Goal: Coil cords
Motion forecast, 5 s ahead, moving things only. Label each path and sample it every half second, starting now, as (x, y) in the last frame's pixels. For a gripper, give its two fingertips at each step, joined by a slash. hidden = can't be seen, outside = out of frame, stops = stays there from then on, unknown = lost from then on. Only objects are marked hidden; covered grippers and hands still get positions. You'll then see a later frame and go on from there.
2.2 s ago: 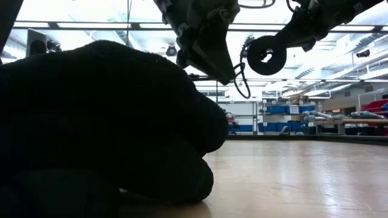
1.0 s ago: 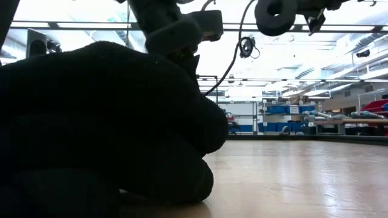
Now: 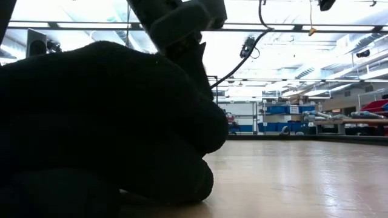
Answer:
black spool: hidden hidden hidden hidden hidden (272, 2) (269, 5) (263, 4) stops
black cord: (254, 46) (245, 44) (235, 43) (237, 43) (274, 53) (286, 77) (289, 90) (278, 92) (264, 86) (260, 83) (259, 80)
robot's left gripper: (213, 99)/(213, 99) (234, 95)/(234, 95) (239, 90)/(239, 90) (222, 105)/(224, 102) (209, 90)/(210, 84) (238, 15)/(242, 8) (247, 12)/(251, 5) (245, 23)/(249, 16) (248, 18)/(253, 10) (254, 2)/outside (254, 5)/(254, 5)

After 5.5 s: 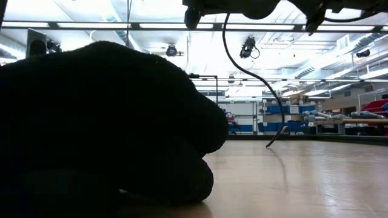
black spool: (261, 3) hidden hidden hidden hidden hidden hidden hidden (227, 12) (208, 23) (207, 36)
black cord: (258, 78) (262, 71) (266, 64) (269, 60) (271, 56) (272, 56) (272, 56) (278, 49) (291, 27) (263, 12) (267, 32)
robot's left gripper: (251, 8)/(251, 8) outside outside outside outside outside outside outside (210, 20)/(210, 20) (192, 38)/(192, 38) (197, 53)/(197, 53)
robot's right gripper: outside outside/(286, 10) (278, 46)/(273, 56) (268, 63)/(264, 70) (276, 84)/(272, 92) (271, 92)/(268, 98) (259, 80)/(258, 85) (282, 92)/(282, 92) (335, 48)/(334, 49) outside outside

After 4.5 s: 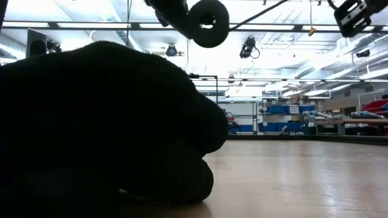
black spool: (208, 23) (207, 36) (206, 61) (201, 68) (210, 56) (221, 43) (225, 38) (225, 35) (223, 34) (234, 36) (236, 35)
black cord: (263, 12) (267, 32) (274, 57) (312, 20) (295, 83) (276, 135) (275, 129) (275, 125) (275, 123) (273, 124) (273, 117)
robot's left gripper: (192, 38)/(192, 38) (197, 53)/(197, 53) (194, 86)/(194, 86) (186, 90)/(186, 90) (193, 82)/(193, 82) (215, 56)/(215, 56) (212, 59)/(212, 59) (217, 45)/(217, 45) (211, 49)/(211, 49) (207, 43)/(207, 41) (196, 26)/(196, 23)
robot's right gripper: outside outside outside/(329, 5) outside (317, 70)/(313, 83) (253, 28)/(250, 40) (220, 30)/(219, 39) (219, 32)/(218, 40) (220, 31)/(220, 32) (234, 28)/(234, 28) (238, 34)/(238, 34)

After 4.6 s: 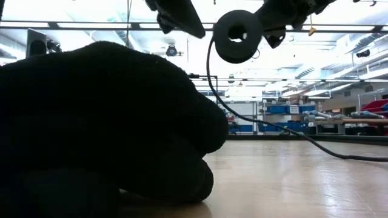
black spool: (237, 36) (235, 35) (258, 31) (252, 21) (233, 10) (225, 7) (228, 7) (230, 7) (227, 9) (224, 12) (228, 2)
black cord: (272, 125) (273, 116) (277, 116) (258, 98) (226, 83) (216, 78) (216, 79) (218, 82) (216, 80) (212, 81) (214, 68)
robot's left gripper: (204, 37)/(204, 36) (197, 23)/(197, 20) (223, 19)/(225, 16) (194, 36)/(194, 33) (203, 18)/(203, 15) (211, 20)/(212, 14) (213, 14)/(215, 5) (219, 13)/(219, 13) (222, 13)/(222, 13) (212, 17)/(212, 17) outside
robot's right gripper: (240, 31)/(240, 31) (241, 34)/(241, 34) (265, 31)/(265, 31) (259, 23)/(259, 23) (233, 11)/(233, 11) (233, 6)/(233, 6) (233, 7)/(233, 7) (233, 5)/(233, 6) outside/(235, 6) outside (247, 44)/(244, 52)

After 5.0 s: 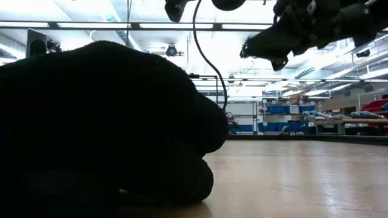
black spool: (228, 2) hidden hidden (227, 3) (223, 6) (220, 9) (218, 8) (224, 4) (227, 2) (229, 1) hidden
black cord: (214, 68) (231, 61) (240, 63) (247, 61) (248, 44) (249, 26) (249, 13) (243, 15) (221, 16) (211, 24) (236, 24)
robot's left gripper: outside outside outside (208, 2)/(208, 2) (200, 17)/(200, 17) (200, 15)/(200, 15) (199, 8)/(199, 8) outside outside outside outside
robot's right gripper: (247, 44)/(244, 52) (226, 66)/(224, 72) (223, 70)/(223, 71) (246, 64)/(246, 64) (283, 36)/(283, 36) outside outside outside outside outside outside

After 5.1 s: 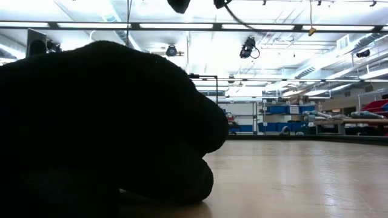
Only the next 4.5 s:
black cord: (242, 23) (270, 5) hidden hidden hidden hidden hidden hidden hidden hidden
robot's right gripper: outside outside outside outside outside outside (250, 38)/(249, 38) (270, 49)/(270, 50) (255, 19)/(254, 20) outside

